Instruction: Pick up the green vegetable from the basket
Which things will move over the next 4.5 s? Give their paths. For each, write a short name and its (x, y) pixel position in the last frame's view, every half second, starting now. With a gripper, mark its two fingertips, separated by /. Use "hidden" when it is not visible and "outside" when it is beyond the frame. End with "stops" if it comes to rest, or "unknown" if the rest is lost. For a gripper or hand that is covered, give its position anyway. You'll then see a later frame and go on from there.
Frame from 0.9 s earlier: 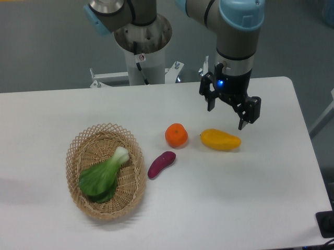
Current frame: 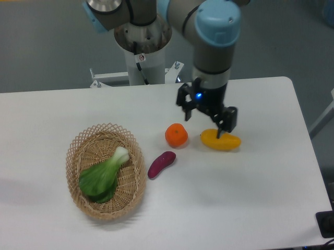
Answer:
green bok choy: (103, 176) (103, 176) (103, 176) (103, 176) (103, 176) (103, 179) (112, 178) (153, 169) (184, 153) (197, 146)
gripper: (218, 135)/(189, 119) (169, 156)/(139, 145) (131, 168)/(106, 155) (128, 168)/(107, 154) (123, 168)/(112, 160) (120, 167)/(114, 163) (123, 166)/(116, 162) (168, 158)/(160, 154) (205, 136)/(197, 131) (218, 132)/(210, 127)

